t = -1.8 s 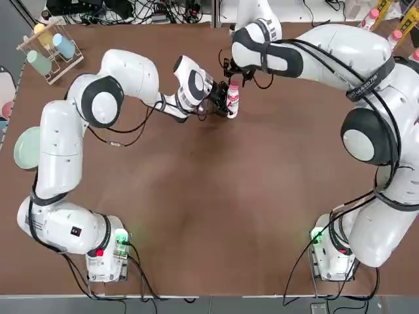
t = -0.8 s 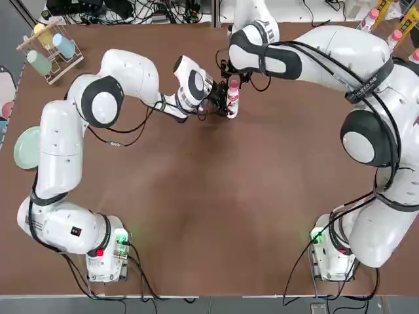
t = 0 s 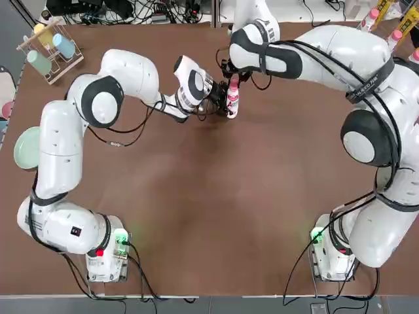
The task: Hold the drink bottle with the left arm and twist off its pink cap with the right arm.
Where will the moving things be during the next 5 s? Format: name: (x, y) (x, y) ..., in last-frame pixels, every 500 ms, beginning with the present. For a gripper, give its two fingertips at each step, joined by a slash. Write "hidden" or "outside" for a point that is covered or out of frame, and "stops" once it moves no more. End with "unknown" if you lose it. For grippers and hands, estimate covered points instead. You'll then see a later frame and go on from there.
pink bottle cap: (234, 82) (234, 82) (235, 80) (235, 78) (235, 75) (239, 73) (258, 67) (275, 68) (279, 77) (277, 85) (276, 88)
right gripper: (230, 82)/(238, 85) (230, 81)/(239, 84) (230, 79)/(239, 83) (230, 77)/(239, 81) (230, 75)/(240, 78) (234, 73)/(244, 76) (253, 67)/(263, 68) (271, 68)/(280, 68) (275, 77)/(283, 77) (273, 85)/(281, 84) (272, 89)/(281, 88)

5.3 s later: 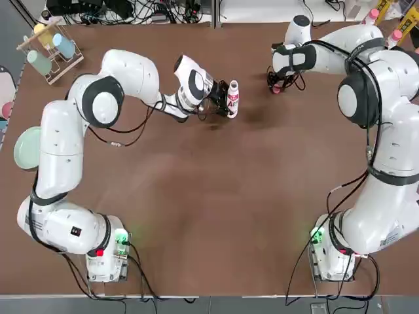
left gripper: (232, 113)/(235, 100) (230, 114)/(235, 97) (229, 115)/(234, 95) (226, 112)/(232, 90) (221, 106)/(227, 84) (215, 98)/(220, 77) (198, 84)/(204, 62) (182, 70)/(187, 48) (177, 65)/(182, 44) (155, 69)/(164, 50) (126, 63)/(142, 49)
right gripper: (271, 90)/(283, 88) (288, 66)/(303, 66) (304, 42)/(323, 44) outside outside outside outside outside outside outside outside

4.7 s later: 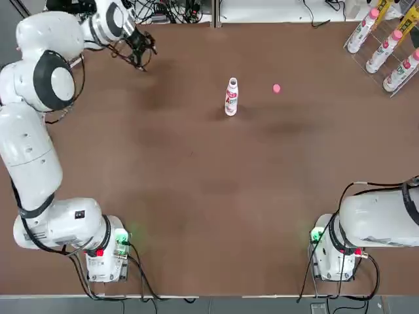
left gripper: (144, 71)/(156, 53) (115, 58)/(133, 47) (82, 34)/(103, 27) outside outside outside outside outside outside outside outside

